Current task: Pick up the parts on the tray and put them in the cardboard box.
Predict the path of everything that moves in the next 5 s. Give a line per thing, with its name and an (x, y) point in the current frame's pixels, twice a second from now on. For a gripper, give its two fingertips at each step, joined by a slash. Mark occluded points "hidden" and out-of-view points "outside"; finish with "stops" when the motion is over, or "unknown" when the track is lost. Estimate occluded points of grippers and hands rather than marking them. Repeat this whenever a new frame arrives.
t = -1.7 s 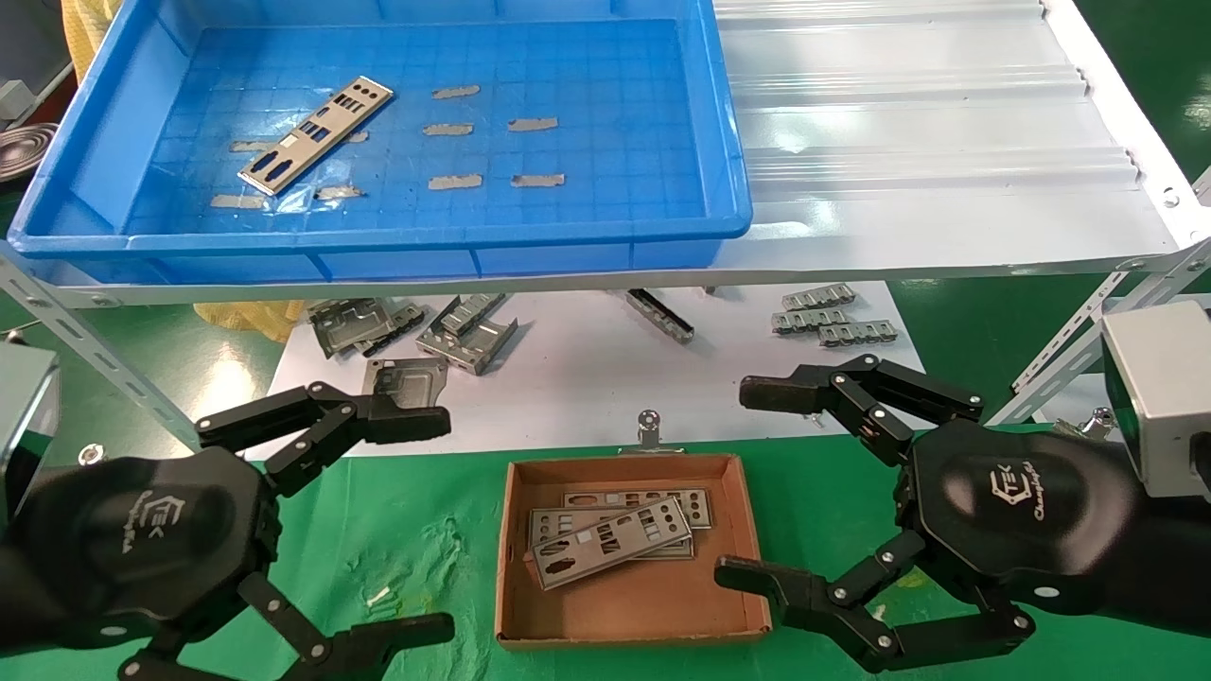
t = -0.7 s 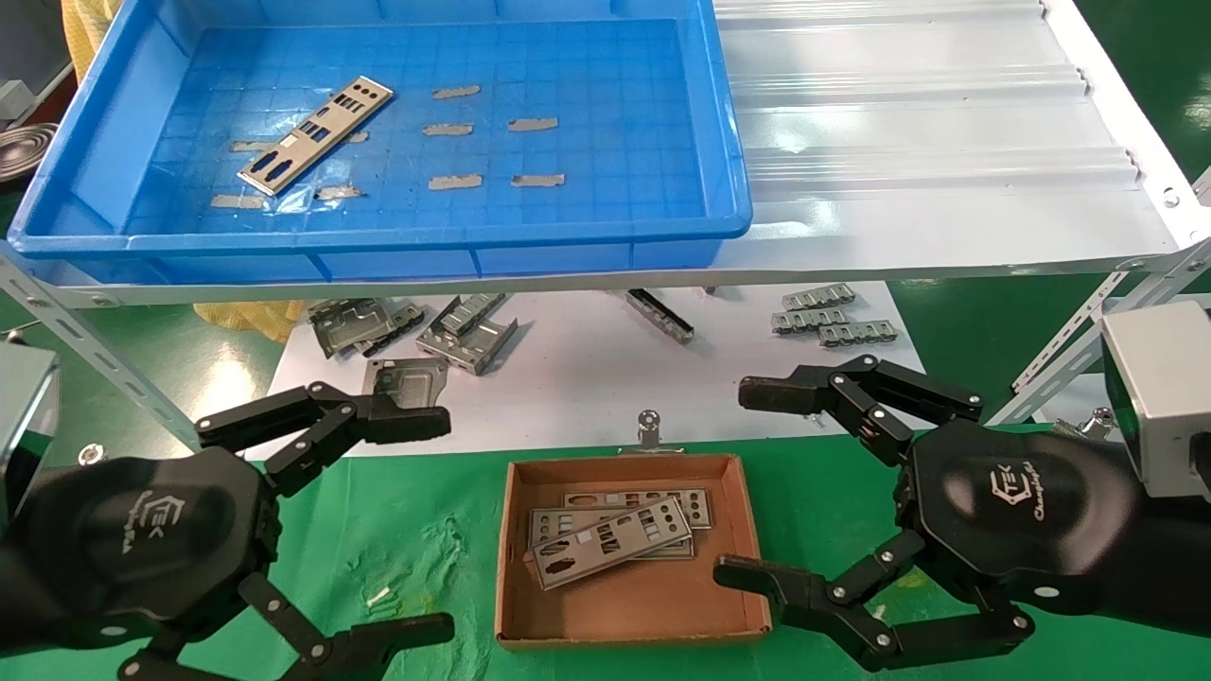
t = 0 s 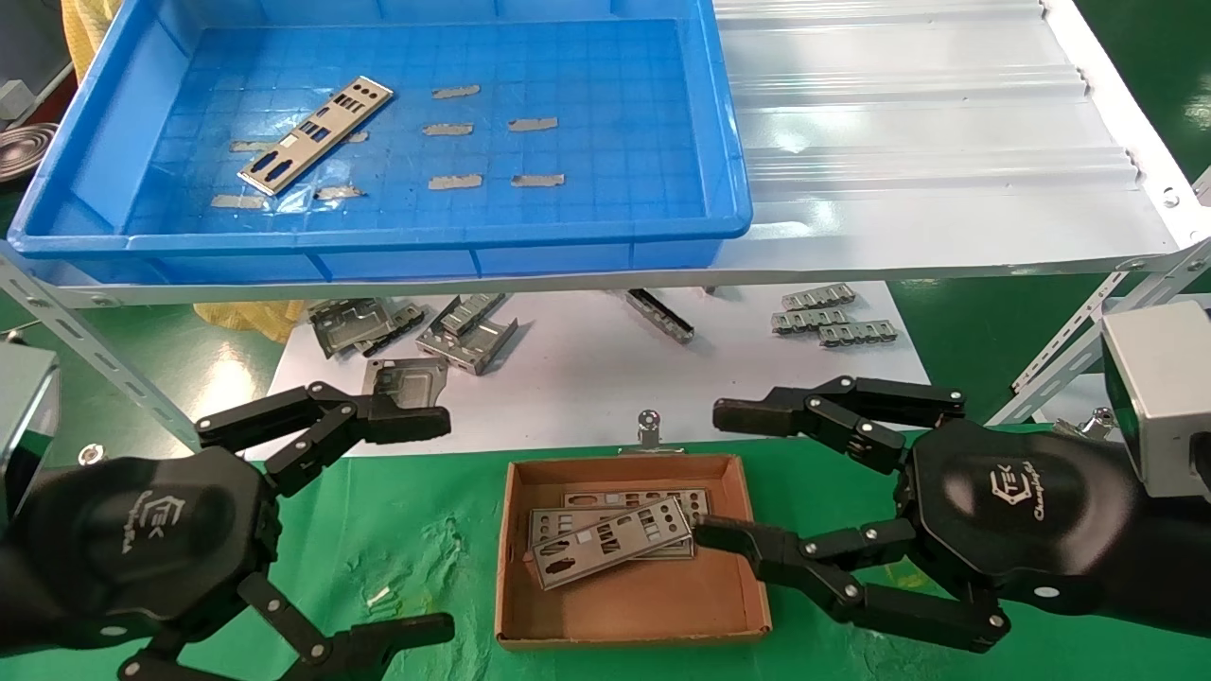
perforated metal plate: (316, 136) (316, 136) (316, 136) (316, 136) (316, 136) (316, 136) (317, 136) (316, 132) (339, 115) (402, 92) (473, 254)
robot's left gripper: (437, 608)/(437, 444) (437, 603)/(436, 439) (448, 313)/(416, 203) (436, 90)/(380, 21) (385, 104)/(323, 52) (374, 123)/(313, 77) (375, 134)/(323, 96) (368, 126)/(338, 104) (379, 51)/(356, 32) (452, 53)/(434, 25) (516, 226)/(508, 188)
robot's right gripper: (710, 539)/(721, 409) (698, 496)/(703, 441) (697, 473)/(698, 461) (697, 471)/(698, 463) (697, 472)/(698, 463) (697, 484)/(700, 451) (704, 524)/(714, 419) (720, 560)/(733, 397) (728, 572)/(740, 391) stops

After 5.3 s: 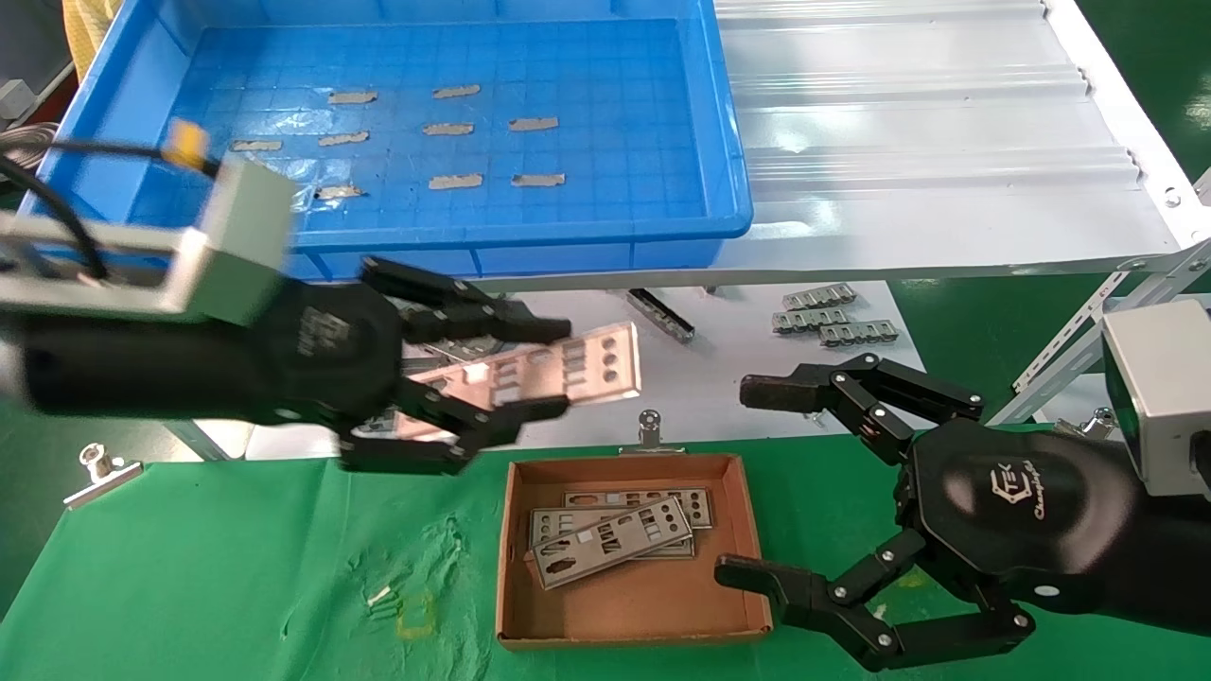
perforated metal plate: (517, 378) (614, 498) (631, 528) (618, 534) stops
robot's left gripper: (567, 383)/(564, 341) (647, 518)/(645, 481) (667, 546)/(665, 513) (655, 536)/(651, 497) (658, 519)/(643, 450) (653, 521)/(633, 433) (633, 506)/(611, 416) (581, 482)/(558, 388) (522, 487)/(503, 379) (465, 544)/(455, 406) (433, 623)/(434, 452)

